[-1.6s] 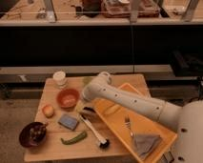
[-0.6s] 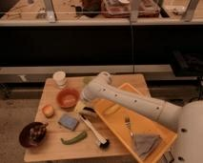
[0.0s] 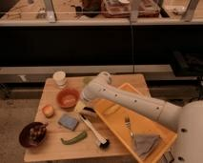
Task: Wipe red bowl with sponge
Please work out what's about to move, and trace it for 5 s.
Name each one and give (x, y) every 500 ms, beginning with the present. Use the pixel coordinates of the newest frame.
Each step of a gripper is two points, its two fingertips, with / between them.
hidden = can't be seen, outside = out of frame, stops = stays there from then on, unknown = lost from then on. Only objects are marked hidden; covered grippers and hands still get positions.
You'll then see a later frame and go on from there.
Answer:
blue sponge: (69, 122) (69, 122) (69, 122) (69, 122) (69, 122) (69, 122) (69, 122) (69, 122) (69, 122) (73, 111) (76, 99)
robot's right gripper: (84, 92)/(76, 110) (84, 92)/(76, 110) (76, 93)/(68, 112) (74, 101)/(67, 120) (79, 110)/(70, 129) (76, 109)/(68, 129) (71, 111)/(64, 132) (70, 115)/(65, 133) (71, 119)/(69, 124) (72, 112)/(71, 113) (83, 95)/(83, 97)

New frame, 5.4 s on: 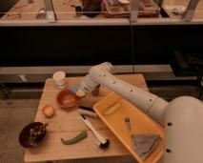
blue sponge: (79, 90) (75, 90) (71, 89) (66, 90) (65, 95) (67, 101) (75, 95) (70, 88) (64, 90) (62, 98) (71, 99)
robot's right gripper: (79, 92)/(79, 93) (72, 96)/(72, 97) (72, 93)/(72, 94) (67, 93)/(66, 94) (63, 98)/(63, 99) (68, 102)/(67, 103) (76, 96)/(75, 97) (72, 91)/(72, 92) (65, 93)/(65, 94) (62, 99)/(62, 100) (72, 101)/(72, 102)

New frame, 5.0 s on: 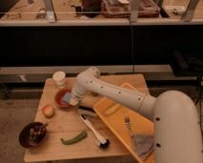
blue sponge: (71, 99) (71, 91) (66, 89) (60, 95) (64, 100) (73, 99) (67, 94) (60, 93) (56, 96) (63, 101) (68, 98)
red bowl: (67, 98) (67, 98) (67, 98) (67, 98) (67, 98) (63, 100) stops
robot's right gripper: (72, 101)/(72, 102) (74, 93)/(74, 94) (66, 91)/(66, 92) (61, 95)/(60, 96) (63, 102)/(63, 103) (74, 101)/(74, 102) (71, 95)/(70, 96) (60, 92)/(60, 93) (57, 97)/(56, 98) (63, 103)/(63, 105) (70, 100)/(69, 101)

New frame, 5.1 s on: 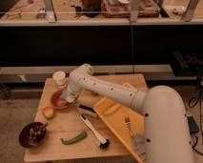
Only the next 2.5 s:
blue sponge: (69, 97) (64, 96) (59, 95) (59, 97) (65, 99) (69, 95)
robot's right gripper: (69, 98)/(69, 99) (67, 93)/(67, 94) (61, 94)/(60, 95) (57, 99)/(57, 100) (67, 101)/(67, 102) (69, 96)/(68, 97)

